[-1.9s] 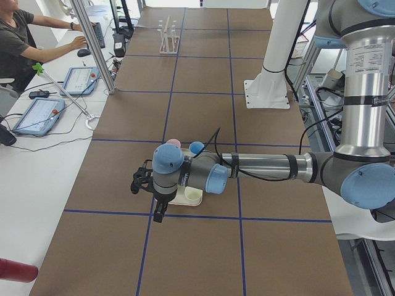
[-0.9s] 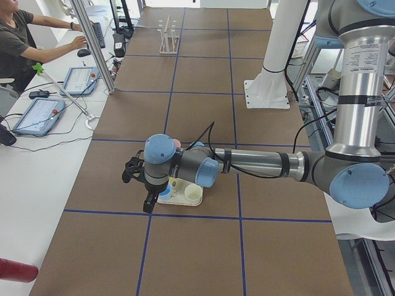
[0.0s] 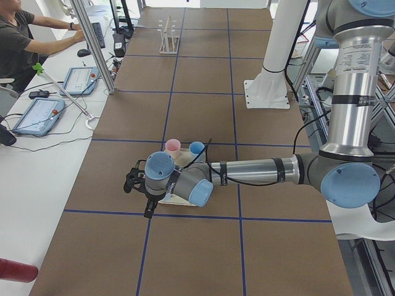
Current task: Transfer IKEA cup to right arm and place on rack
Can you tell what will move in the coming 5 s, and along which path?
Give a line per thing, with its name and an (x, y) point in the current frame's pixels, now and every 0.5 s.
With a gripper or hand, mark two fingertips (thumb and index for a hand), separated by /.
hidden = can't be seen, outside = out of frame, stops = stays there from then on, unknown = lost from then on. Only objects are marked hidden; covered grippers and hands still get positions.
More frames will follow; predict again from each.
light blue cup: (165, 191) (165, 191) (165, 191) (165, 191) (164, 192) (162, 192) (152, 192) (142, 192) (124, 172) (109, 149) (122, 119)
robot's left gripper: (150, 212)/(158, 192) (158, 205)/(164, 186) (162, 204)/(167, 188) (162, 201)/(165, 191) (163, 199)/(165, 191) (165, 196)/(166, 195) (164, 192)/(164, 192) (144, 197)/(144, 196) (114, 187)/(114, 186) (112, 155)/(112, 155) (129, 119)/(128, 118)
robot's right gripper: (188, 2)/outside (186, 2)/outside (186, 2)/outside (186, 2)/outside (186, 2)/outside (186, 2)/outside (186, 1)/outside outside outside outside (156, 10)/(160, 8)

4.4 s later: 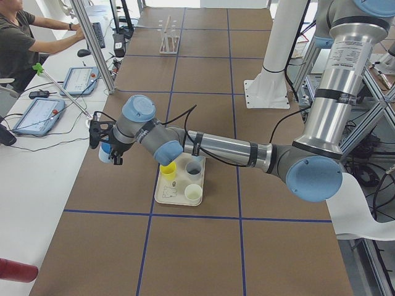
light blue cup: (107, 152) (120, 122) (133, 93) (143, 69) (147, 56) (151, 44) (158, 39) (162, 35) (164, 34) (166, 34) (168, 33)
robot's left gripper: (111, 159)/(111, 159) (127, 123)/(127, 123) (141, 94)/(141, 93) (149, 77)/(149, 76) (158, 59)/(158, 58) (158, 49)/(158, 48) (163, 43)/(163, 43) (168, 38)/(168, 38) (170, 38)/(170, 38) (173, 37)/(173, 37) (174, 36)/(174, 36)
robot's right gripper: outside (156, 9)/(160, 5) (156, 17)/(162, 18) (160, 24)/(166, 30) (161, 22)/(167, 33) (163, 21)/(167, 34) (163, 22)/(168, 36) stops

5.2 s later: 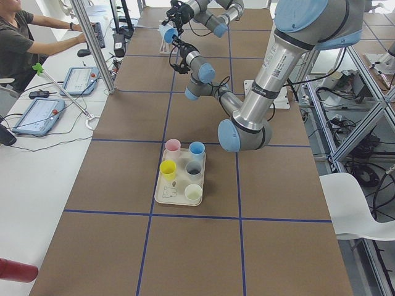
light blue cup: (169, 33) (169, 33) (169, 33) (164, 28) (160, 21) (158, 16) (161, 12) hidden hidden hidden (177, 7)
hand on the left: (83, 34)/(88, 36) (82, 37)/(87, 39) (80, 40)/(85, 42) (82, 44)/(87, 45) (83, 47)/(88, 49) (84, 49)/(90, 51) stops
robot's left gripper: (174, 36)/(174, 36) (174, 36)/(174, 36) (175, 36)/(174, 35) (179, 39)/(170, 34) (182, 41)/(171, 33) (180, 42)/(172, 32) (175, 49)/(170, 34) (166, 56)/(163, 38) (152, 78)/(152, 59) (143, 97)/(146, 78) (141, 101)/(144, 82)
robot's right gripper: (163, 26)/(167, 38) (163, 26)/(167, 38) (161, 26)/(165, 37) (161, 26)/(164, 36) (155, 20)/(159, 30) (150, 9)/(154, 17) (155, 8)/(158, 12) (161, 5)/(163, 4) outside (167, 1)/outside (172, 9)/(174, 4)

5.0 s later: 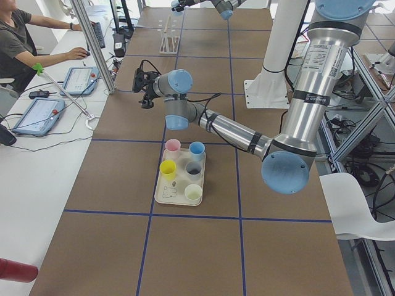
light blue cup: (177, 7) (177, 9) (178, 12) (176, 13) (175, 14) (175, 14) (175, 15) (176, 20) (176, 28) stops
robot's left gripper: (141, 102)/(144, 83) (141, 103)/(144, 84) (141, 105)/(144, 86) (141, 106)/(144, 87) (141, 106)/(145, 87) (142, 105)/(145, 86) (142, 105)/(145, 86) (142, 105)/(145, 86) (142, 105)/(145, 86) (143, 124)/(149, 106) (153, 155)/(161, 140)
robot's right gripper: (172, 10)/(174, 4) (174, 13)/(176, 7) (174, 14)/(175, 8) (172, 16)/(174, 10) (171, 17)/(173, 11) (171, 18)/(173, 12) (171, 18)/(173, 12) (171, 19)/(174, 11) (171, 17)/(173, 9) (172, 16)/(174, 10) (173, 22)/(175, 19)

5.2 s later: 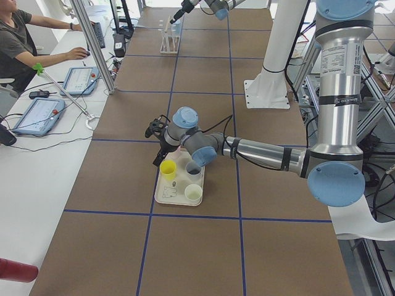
yellow cup: (168, 170) (168, 170) (168, 170) (168, 170) (168, 170) (169, 170) (165, 165) (154, 154) (142, 143) (140, 122) (142, 95)
robot's left gripper: (156, 163)/(165, 149) (161, 175)/(170, 161) (160, 178)/(169, 164) (162, 178)/(170, 166) (164, 179)/(171, 170) (166, 176)/(169, 172) (164, 175)/(164, 174) (155, 168)/(155, 168) (140, 150)/(140, 149) (132, 130)/(132, 130) (140, 108)/(139, 108)

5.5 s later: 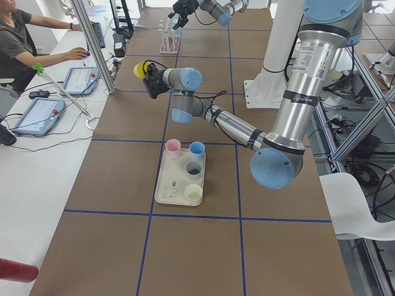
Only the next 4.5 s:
yellow cup: (143, 70) (153, 56) (161, 44) (164, 41) (167, 38) (170, 36) (173, 35) (175, 34) stops
robot's left gripper: (147, 78)/(147, 78) (158, 58)/(157, 58) (166, 48)/(166, 48) (168, 45)/(168, 45) (171, 44)/(171, 43) (175, 41)/(174, 41) (178, 39)/(177, 39) (180, 38)/(180, 38) stops
robot's right gripper: (169, 18)/(173, 29) (174, 18)/(178, 31) (175, 17)/(179, 31) (173, 22)/(178, 36) (171, 25)/(176, 38) stops

